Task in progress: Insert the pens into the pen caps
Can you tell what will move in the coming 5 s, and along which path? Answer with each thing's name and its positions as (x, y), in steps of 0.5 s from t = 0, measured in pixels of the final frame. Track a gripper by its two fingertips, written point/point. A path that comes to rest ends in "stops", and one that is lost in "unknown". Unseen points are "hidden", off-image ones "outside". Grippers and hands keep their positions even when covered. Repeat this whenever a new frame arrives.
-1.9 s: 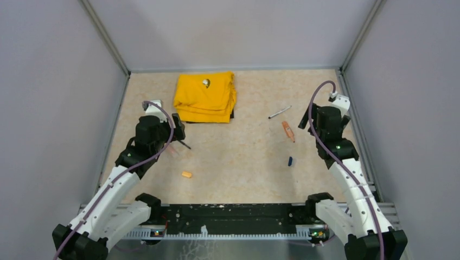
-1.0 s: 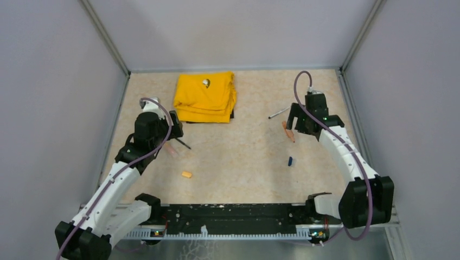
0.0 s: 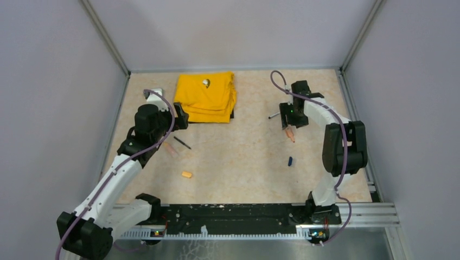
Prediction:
orange highlighter: (288, 131) (289, 132) (290, 132) (284, 123) (236, 124) (228, 119) (227, 113) (221, 116) (220, 116) (219, 117) (221, 121)
robot's left gripper: (167, 116)/(187, 114) (168, 116)/(187, 115) (168, 117)/(187, 115) (172, 116)/(190, 114) (188, 111)/(202, 116) (203, 105)/(214, 112) (210, 103)/(220, 108) (211, 103)/(220, 109) (214, 106)/(219, 109) (218, 109)/(218, 109) (218, 109)/(218, 109)
robot's right gripper: (284, 129)/(296, 127) (284, 132)/(294, 131) (286, 133)/(293, 132) (288, 121)/(292, 120) (237, 131)/(241, 129) (224, 127)/(227, 124) (225, 118)/(229, 115) (220, 121)/(224, 119) (218, 119)/(222, 117) (216, 121)/(220, 118) (217, 124)/(229, 116)

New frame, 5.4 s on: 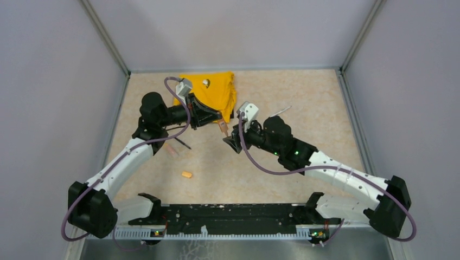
orange highlighter: (223, 126) (223, 130) (223, 134) (223, 135) (223, 135) (222, 134) (222, 133) (224, 134) (226, 134) (222, 130) (220, 127)
robot's left gripper: (222, 115)/(222, 115) (221, 124)/(221, 124) (224, 128)/(224, 128) (223, 128)/(223, 128) (222, 128)/(222, 128) (221, 126)/(221, 126) (220, 124)/(220, 124) (216, 111)/(219, 116) (217, 112)/(220, 125) (221, 119)/(221, 131) (222, 123)/(222, 132)
robot's right gripper: (223, 138)/(232, 127) (227, 142)/(233, 132) (223, 147)/(225, 139) (223, 147)/(224, 140) (223, 144)/(224, 142) (223, 143)/(223, 141) (222, 143)/(223, 141) (225, 148)/(225, 146) (225, 144)/(226, 143) (221, 142)/(221, 141) (218, 138)/(218, 136)

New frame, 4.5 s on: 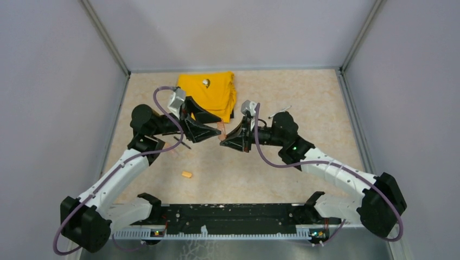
orange highlighter: (221, 130) (220, 127) (220, 129) (221, 139) (222, 142) (221, 142) (221, 141) (220, 141) (220, 140) (219, 139) (218, 136)
robot's left gripper: (221, 120)/(221, 131) (222, 125)/(222, 131) (222, 126)/(222, 129) stops
robot's right gripper: (220, 142)/(220, 140) (217, 138)/(218, 136) (217, 138)/(218, 136) (226, 146)/(229, 135) (228, 146)/(232, 131) (222, 149)/(225, 134) (220, 148)/(222, 140) (220, 149)/(220, 145) (220, 149)/(220, 148) (218, 146)/(218, 145) (216, 141)/(216, 140)

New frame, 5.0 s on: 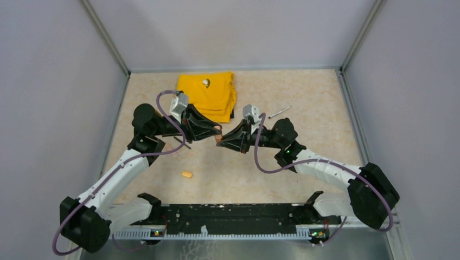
orange highlighter: (218, 136) (219, 132) (219, 126) (222, 123) (232, 125) (241, 126) (243, 127) (242, 129) (242, 131) (241, 133) (241, 135)
robot's left gripper: (222, 129)/(222, 132) (223, 126)/(222, 129) (223, 121)/(223, 124) (223, 116)/(223, 119) (225, 126)/(224, 141) (217, 114)/(223, 129) (203, 108)/(216, 118) (198, 107)/(212, 115) stops
robot's right gripper: (216, 141)/(216, 140) (219, 138)/(219, 137) (218, 131)/(219, 130) (217, 126)/(217, 125) (228, 128)/(229, 127) (242, 132)/(243, 131) (247, 137)/(247, 137) (243, 139)/(244, 139) stops

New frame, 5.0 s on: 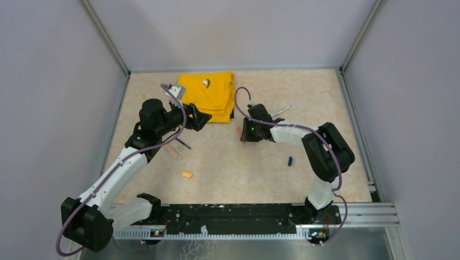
thin white pen: (280, 112) (280, 112) hidden (280, 112) (280, 112) (280, 112) (280, 112) (280, 111) (277, 115) (267, 111) (249, 110)
robot's left gripper: (197, 108)/(211, 115) (198, 109)/(211, 115) (198, 110)/(211, 116) (195, 109)/(209, 114) (193, 108)/(207, 112) (192, 108)/(207, 113) (191, 108)/(206, 112) (190, 108)/(204, 112) (191, 106)/(205, 111) (199, 108)/(211, 112) (224, 113)/(232, 118)
robot's right gripper: (241, 139)/(245, 140) (246, 133)/(251, 133) (265, 128)/(271, 129) (277, 128)/(286, 130) (276, 108)/(285, 113) (273, 107)/(282, 111) (276, 111)/(283, 114) (280, 111)/(281, 112) (278, 116)/(279, 116) (267, 108)/(268, 109) (251, 109)/(251, 108)

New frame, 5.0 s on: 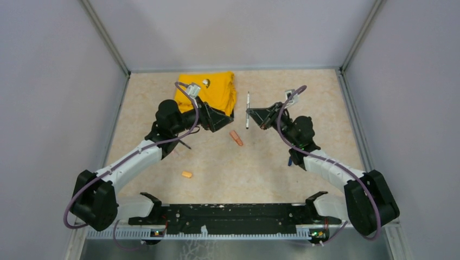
thin white pen: (248, 110) (242, 108) (237, 111) (237, 110) (239, 108) (229, 98) (215, 96) (209, 92) stops
robot's left gripper: (225, 113)/(233, 119) (230, 115)/(235, 121) (236, 117)/(238, 121) (240, 118)/(241, 120) (242, 117)/(242, 117) (231, 104)/(231, 104) (216, 101)/(216, 101) stops
robot's right gripper: (248, 109)/(249, 109) (242, 107)/(242, 106) (237, 110)/(237, 110) (236, 110)/(236, 110) (237, 110)/(239, 109) (260, 105)/(268, 106) (283, 140)/(293, 143) (287, 151)/(297, 155) (283, 155)/(293, 157) (281, 155)/(290, 157) (279, 154)/(286, 155)

